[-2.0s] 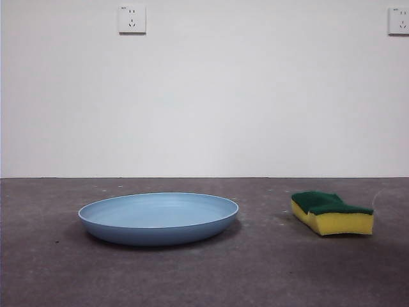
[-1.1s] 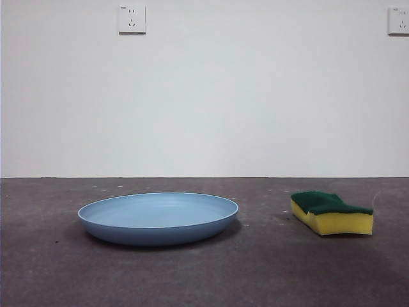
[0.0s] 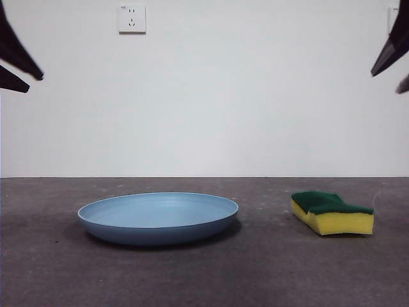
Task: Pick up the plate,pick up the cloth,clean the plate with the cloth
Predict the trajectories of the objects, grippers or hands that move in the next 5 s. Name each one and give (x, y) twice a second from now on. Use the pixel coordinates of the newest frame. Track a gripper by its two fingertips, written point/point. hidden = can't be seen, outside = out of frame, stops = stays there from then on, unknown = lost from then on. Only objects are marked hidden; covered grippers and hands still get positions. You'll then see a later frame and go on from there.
blue plate: (158, 219) (158, 219) (158, 219) (158, 219) (143, 178) (83, 141) (82, 143) (86, 141) (114, 130) (161, 116) (188, 109)
yellow and green sponge: (332, 214) (332, 214) (332, 214) (332, 214) (332, 214) (332, 214) (333, 214) (326, 199) (267, 151) (182, 90) (159, 83)
left gripper: (27, 90)/(42, 78) (41, 130)/(85, 114) (66, 202)/(110, 195) (93, 221)/(103, 219) (82, 155)/(89, 155) (23, 106)/(31, 104) (20, 107)/(28, 106) (27, 106)/(34, 105) (54, 101)/(61, 100) (94, 94)/(101, 93) (118, 85)/(125, 84)
right gripper: (373, 75)/(398, 91) (358, 65)/(408, 93) (358, 66)/(408, 94) (359, 67)/(408, 95) (326, 77)/(378, 100) (298, 170)/(349, 174) (301, 209)/(343, 203) (305, 202)/(329, 194) (255, 150)/(271, 146) (172, 84)/(188, 85) (144, 86)/(162, 81)

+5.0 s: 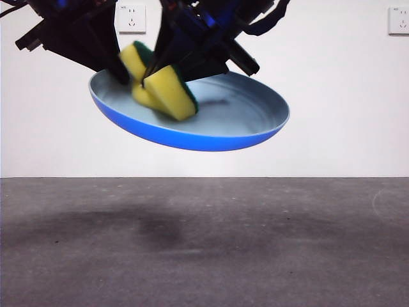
blue plate: (189, 109) (165, 124) (182, 109) (193, 92) (168, 120) (185, 98) (145, 150) (135, 205) (131, 217) stops
yellow and green sponge: (158, 82) (242, 129) (190, 90) (156, 93) (239, 115) (161, 71) (170, 81) (236, 40) (274, 52) (287, 120) (283, 200)
left gripper: (119, 84)/(126, 83) (92, 98)/(100, 96) (110, 86)/(117, 85) (117, 74)/(125, 72) (89, 97)/(97, 95) (107, 84)/(114, 83) (80, 126)/(88, 125) (76, 186)/(83, 185) (63, 170)/(83, 168) (35, 83)/(76, 78) (0, 26)/(27, 18)
right gripper: (143, 86)/(161, 81) (231, 135)/(246, 125) (177, 93)/(193, 88) (143, 107)/(162, 93) (228, 125)/(243, 114) (146, 75)/(164, 70) (151, 85)/(170, 75) (217, 45)/(235, 36) (257, 59)/(274, 48) (273, 123)/(288, 114) (270, 204)/(288, 195)

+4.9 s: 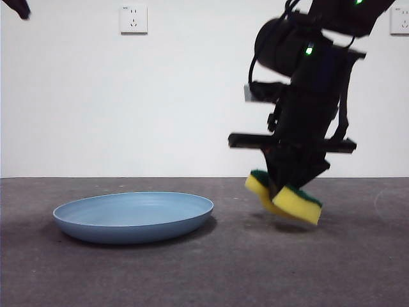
yellow and green sponge: (284, 198) (278, 210) (268, 214) (264, 215) stops
left gripper: (0, 26)/(27, 18) outside outside outside (0, 45)/(4, 33) outside outside outside outside outside outside
right gripper: (272, 200)/(286, 192) (262, 219)/(294, 206) (244, 195)/(297, 195) (258, 121)/(303, 128) (278, 17)/(320, 35) (362, 41)/(370, 47) (375, 50)/(378, 53) (375, 50)/(378, 53) (375, 50)/(378, 53) (375, 50)/(378, 53) (393, 39)/(396, 43)

